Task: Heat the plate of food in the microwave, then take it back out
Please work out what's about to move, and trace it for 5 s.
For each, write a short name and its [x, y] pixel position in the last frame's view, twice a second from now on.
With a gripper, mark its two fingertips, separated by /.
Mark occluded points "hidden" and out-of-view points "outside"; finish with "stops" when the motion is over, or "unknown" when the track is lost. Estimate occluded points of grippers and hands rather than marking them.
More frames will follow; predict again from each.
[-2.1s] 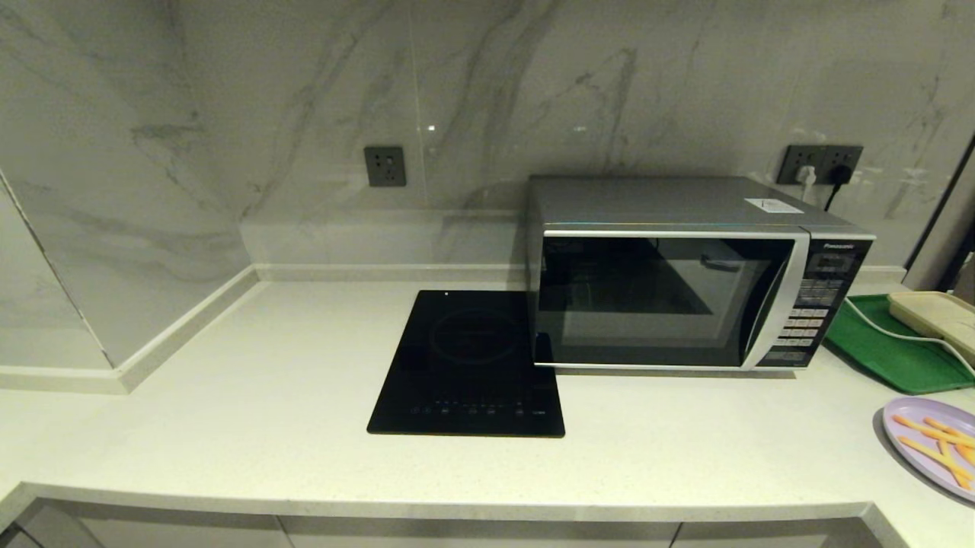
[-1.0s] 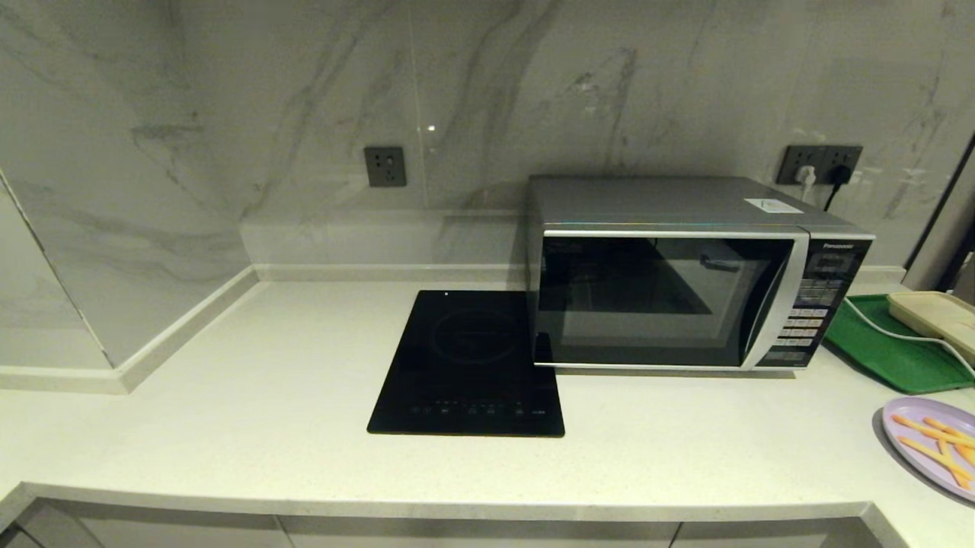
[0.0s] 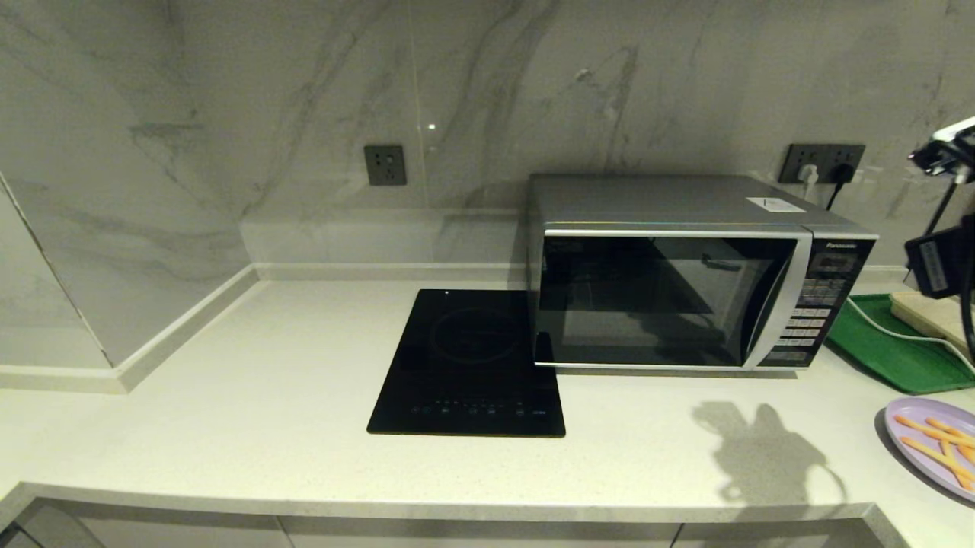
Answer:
robot's right gripper: [929, 244]/[932, 244] [820, 298]/[823, 298] [833, 330]/[835, 331] [784, 335]/[830, 340] [757, 323]/[823, 330] [759, 312]/[827, 321] [769, 305]/[838, 316] [782, 303]/[852, 317] [790, 311]/[864, 329] [799, 322]/[880, 339] [751, 329]/[832, 337]

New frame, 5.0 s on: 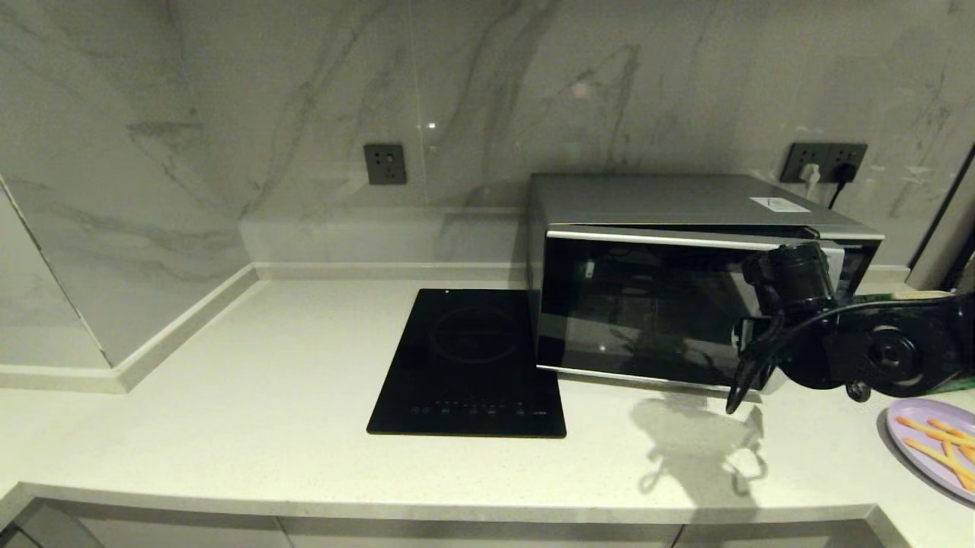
silver-framed microwave door: [681, 311] [681, 311] [681, 311] [681, 311] [681, 311] [681, 311] [681, 311] [689, 323] [695, 335] [697, 342] [698, 347]
robot's right gripper: [751, 329]/[832, 337] [769, 291]/[824, 295] [817, 184]/[818, 185] [786, 201]/[788, 203] [802, 218]/[803, 219] [797, 229]/[798, 230] [799, 234]/[801, 235] [847, 220]/[849, 222] [941, 241]/[943, 243] [889, 256]/[890, 258] [860, 302]/[862, 304]

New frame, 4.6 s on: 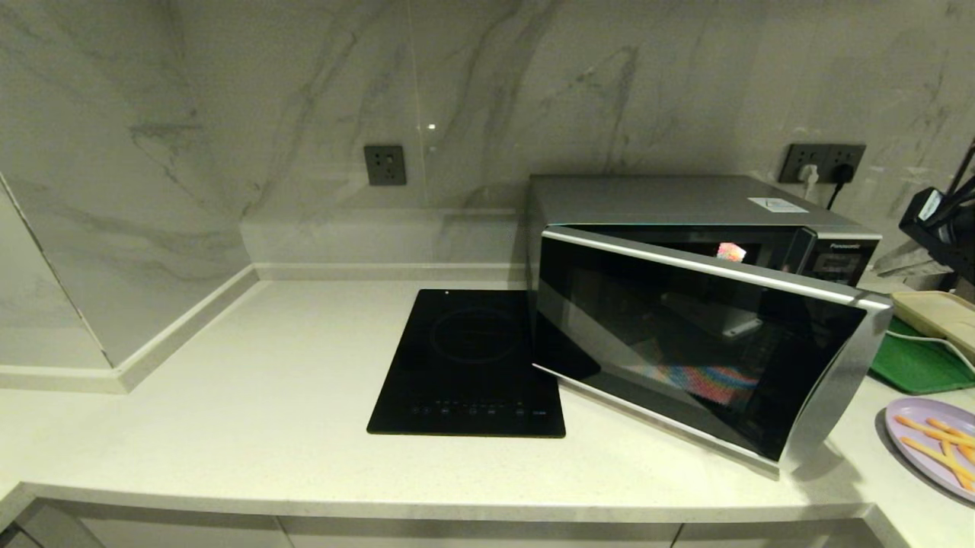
silver-framed microwave door: [698, 342] [698, 348] [697, 362] [655, 385] [603, 402] [580, 404] [562, 404] [546, 402] stops
robot's right gripper: [877, 268]/[879, 270] [860, 309]/[862, 310] [843, 331]/[845, 332] [808, 354]/[810, 355] [750, 400]/[751, 400] [651, 441]/[653, 440] [610, 461]/[612, 460] [613, 468]/[615, 466] [694, 401]/[696, 401] [866, 374]/[869, 375] outside

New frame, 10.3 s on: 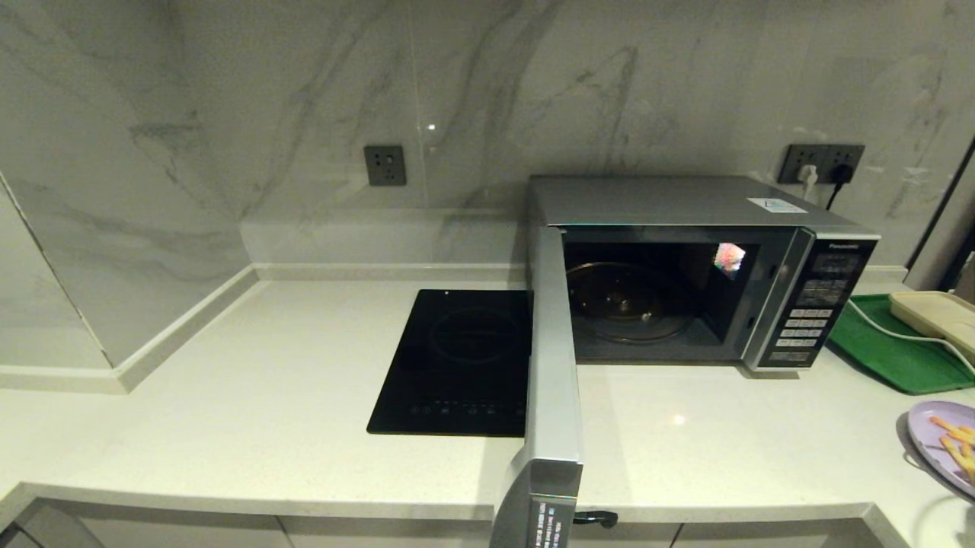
purple plate of fries: [970, 455] [972, 454] [952, 454] [928, 449] [888, 434] [826, 421] [737, 384] [675, 331] [640, 307] [628, 303] [624, 294]
robot's right gripper: outside outside outside outside outside [907, 457]/[909, 459] [809, 416]/[811, 417] [737, 357]/[738, 359] [694, 334]/[695, 335] [680, 329]/[681, 330] [674, 321]/[675, 323]

